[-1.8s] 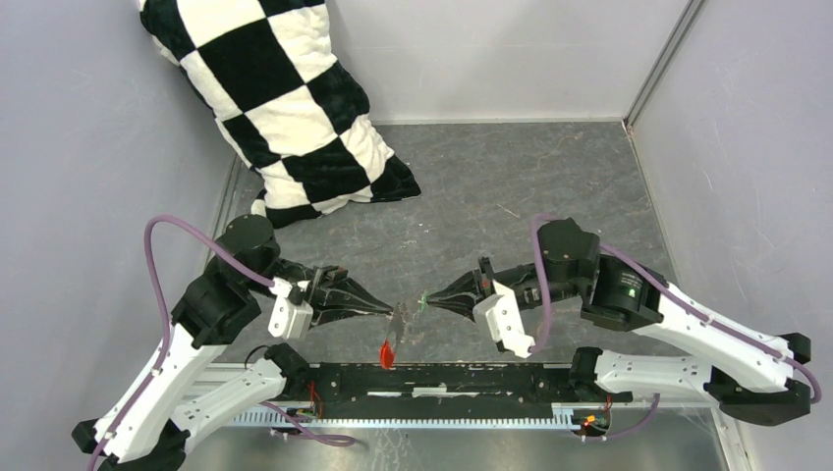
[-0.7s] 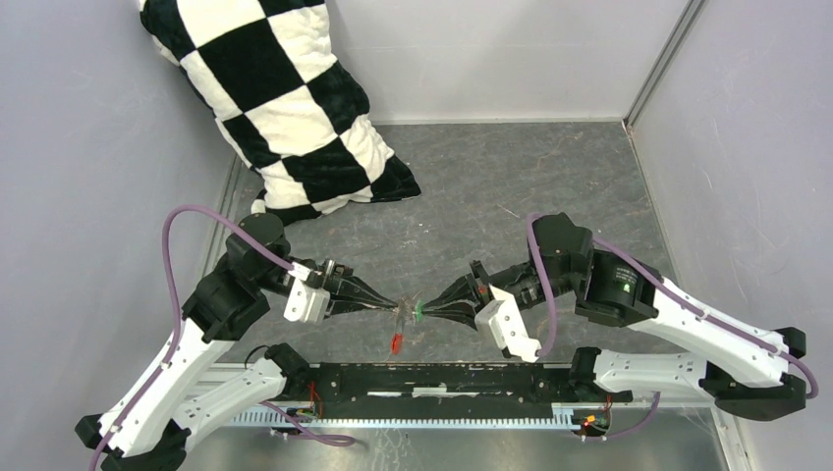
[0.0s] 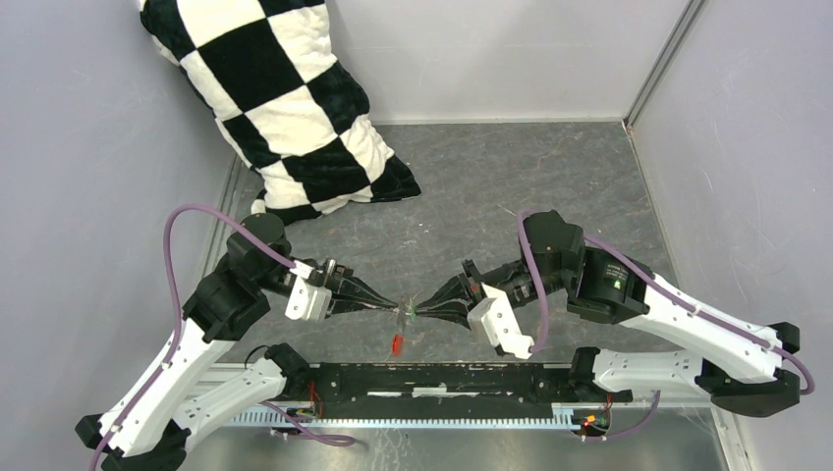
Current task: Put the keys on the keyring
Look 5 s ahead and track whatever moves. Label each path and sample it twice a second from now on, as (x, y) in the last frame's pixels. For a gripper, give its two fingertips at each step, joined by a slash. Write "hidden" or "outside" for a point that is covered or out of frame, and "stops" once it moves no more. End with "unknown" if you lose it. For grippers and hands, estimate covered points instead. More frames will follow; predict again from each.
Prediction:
red-tipped metal keyring holder: (400, 329) (397, 337) (392, 344) (385, 361) (383, 363) (383, 362) (384, 358) (385, 353) stops
green-headed key: (410, 311) (411, 310) hidden (457, 342) (443, 338) (437, 335) hidden hidden hidden hidden hidden
robot's left gripper: (398, 307)/(398, 307) (395, 315)/(395, 315) (394, 327)/(394, 327) (384, 340)/(384, 340) (381, 342)/(381, 342) (380, 342)/(380, 342) (382, 333)/(382, 333) (385, 325)/(385, 325) stops
robot's right gripper: (415, 311)/(415, 311) (419, 311)/(419, 311) (423, 313)/(423, 313) (451, 340)/(451, 340) (431, 328)/(430, 325) (435, 332)/(427, 296) (432, 285)/(446, 252) (433, 305)/(448, 270) (434, 329)/(440, 301) (425, 335)/(428, 312) (426, 336)/(428, 319)

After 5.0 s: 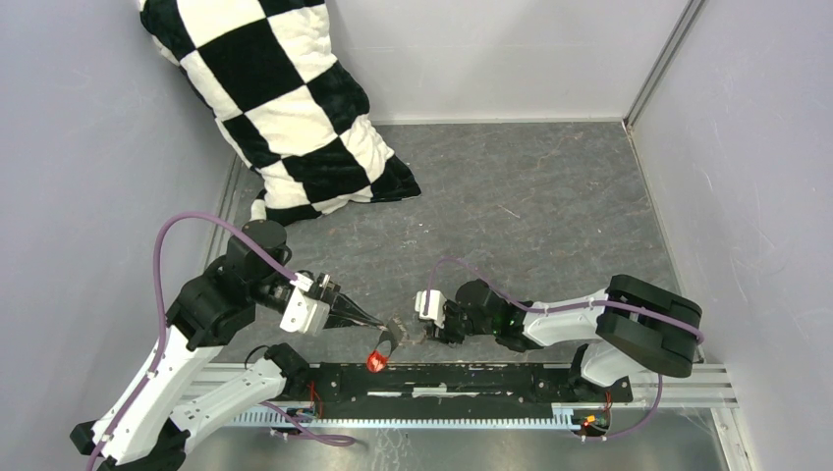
green-headed key: hidden hidden hidden hidden hidden hidden (437, 320) (428, 292) (423, 307) (416, 318) (408, 328)
robot's right gripper: (426, 336)/(428, 320) (425, 332)/(426, 326) (427, 331)/(428, 321) (427, 329)/(428, 322) (427, 322)/(427, 322) (425, 317)/(425, 317) (428, 317)/(428, 317) (424, 285)/(424, 285) (428, 304)/(428, 304) (413, 329)/(413, 329) (411, 332)/(411, 332)

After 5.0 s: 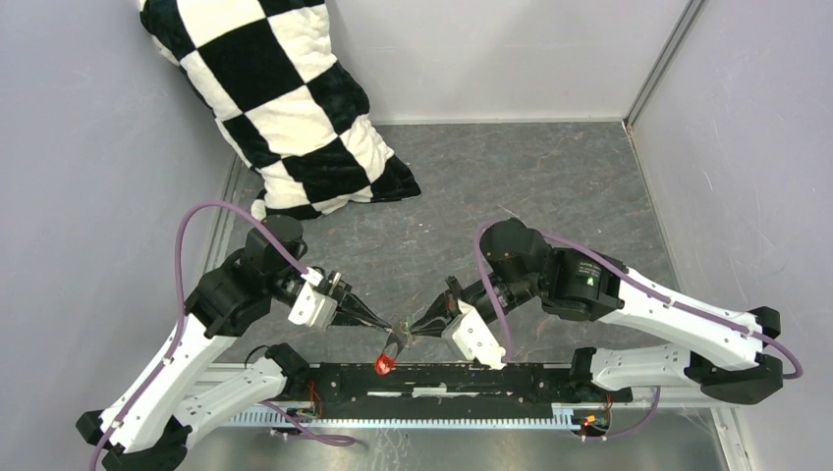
green-headed key: (407, 329) (403, 329) (402, 327) (402, 330) (400, 333) (398, 334) (395, 333) (392, 332) (390, 333) (395, 332) (396, 330)
robot's right gripper: (411, 331)/(411, 331) (407, 331)/(407, 331) (405, 331)/(405, 331) (405, 336)/(405, 336) (405, 339)/(405, 339) (403, 341)/(403, 341) (398, 340)/(398, 340) (395, 336)/(395, 336) (389, 333)/(389, 333) (384, 321)/(384, 321) (383, 316)/(383, 316)

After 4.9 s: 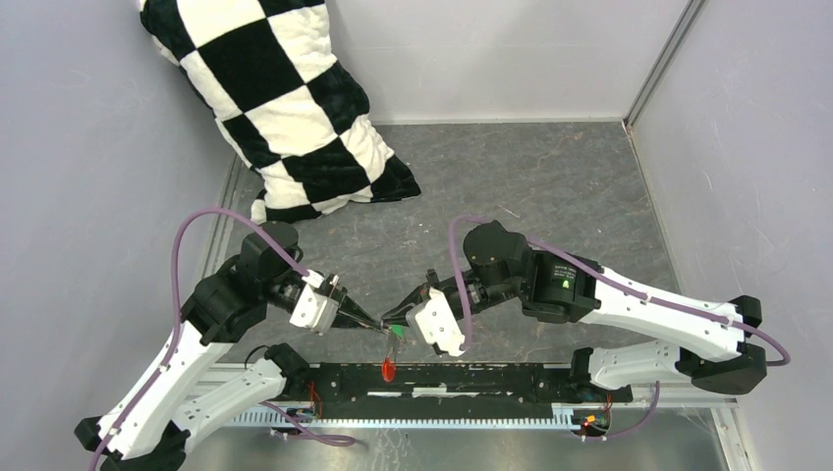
red-tipped metal keyring holder: (391, 354) (401, 343) (405, 327) (406, 317) (401, 312) (398, 309) (394, 310) (393, 312) (394, 311) (398, 305) (399, 302)
green-headed key: (396, 331) (398, 324) hidden hidden hidden hidden (394, 277) hidden hidden (380, 260) (379, 259)
robot's left gripper: (387, 330)/(387, 330) (394, 321)/(394, 321) (398, 305)/(398, 305) (399, 290)/(399, 290) (399, 278)/(399, 278) (398, 278)/(398, 278) (395, 280)/(395, 280) (395, 282)/(395, 282) (395, 281)/(395, 281) (395, 272)/(395, 272) (393, 267)/(393, 267)
robot's right gripper: (383, 316)/(383, 316) (383, 311)/(383, 311) (383, 296)/(383, 294) (383, 283)/(382, 278) (383, 274)/(382, 262) (383, 277)/(382, 257) (385, 278)/(384, 256) (385, 280)/(382, 258) (383, 281)/(378, 256) (373, 271)/(370, 245) (370, 264)/(367, 236)

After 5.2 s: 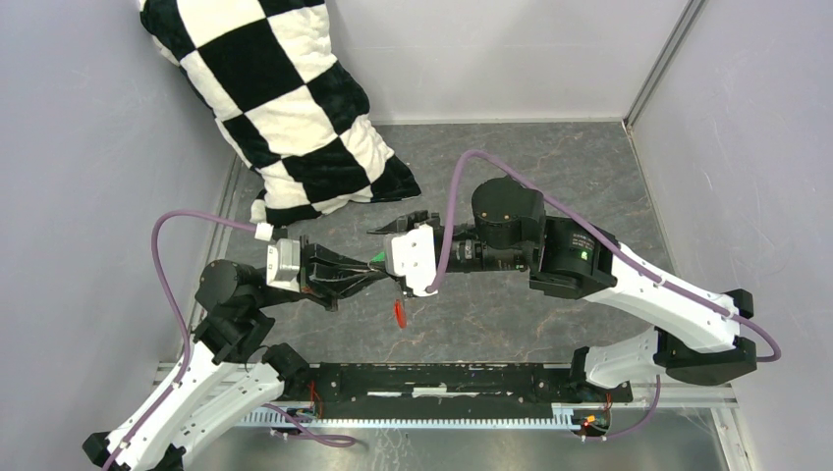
red-tipped metal keyring holder: (398, 301) (397, 303) (396, 305) (394, 304) (390, 305) (389, 303) (387, 301) (388, 294) (389, 286) stops
robot's left gripper: (393, 267)/(393, 267) (390, 269)/(390, 269) (390, 271)/(390, 271) (389, 270)/(389, 270) (388, 270)/(388, 270) (384, 270)/(384, 270) (378, 268)/(378, 268) (376, 251)/(376, 251) (381, 253)/(381, 253) stops
robot's right gripper: (370, 264)/(367, 234) (369, 265)/(366, 234) (372, 265)/(368, 232) (376, 264)/(371, 229) (380, 263)/(374, 229) (386, 259)/(379, 226) (385, 252)/(380, 216) (395, 247)/(391, 214) (386, 256)/(381, 230) (379, 256)/(375, 238) (378, 251)/(377, 249)

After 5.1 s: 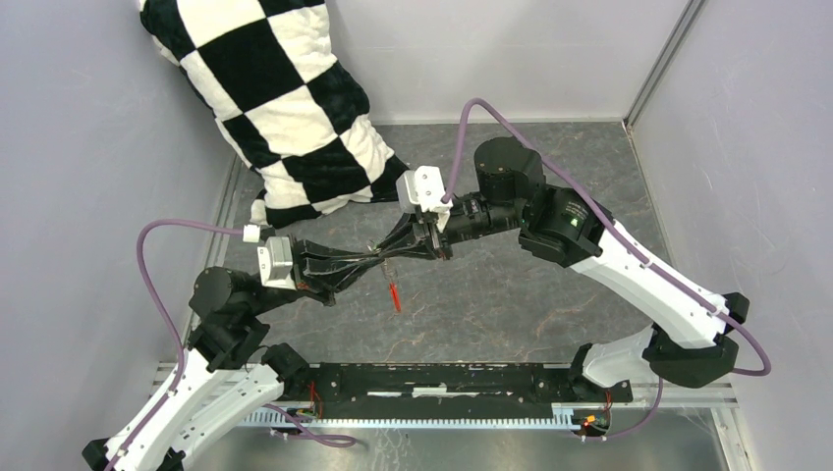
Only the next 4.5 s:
red-tipped metal keyring holder: (392, 284) (393, 280) (395, 287) (395, 308) (388, 317) (390, 316) (393, 317) stops
green-headed key: (372, 248) (373, 246) (380, 257) (378, 273) (376, 281) (374, 285) (373, 290) (376, 292) stops
robot's left gripper: (384, 253)/(384, 253) (384, 251)/(384, 251) (369, 260)/(374, 280) (370, 256)/(376, 279) (381, 280)/(381, 287) (378, 278)/(378, 292) (363, 271)/(364, 273) (372, 267)/(374, 296) (376, 278)/(375, 291) (378, 275)/(376, 305)
robot's right gripper: (379, 253)/(378, 248) (379, 248)/(379, 248) (385, 256)/(385, 256) (384, 276)/(384, 276) (381, 283)/(381, 283) (382, 287)/(382, 287) stops

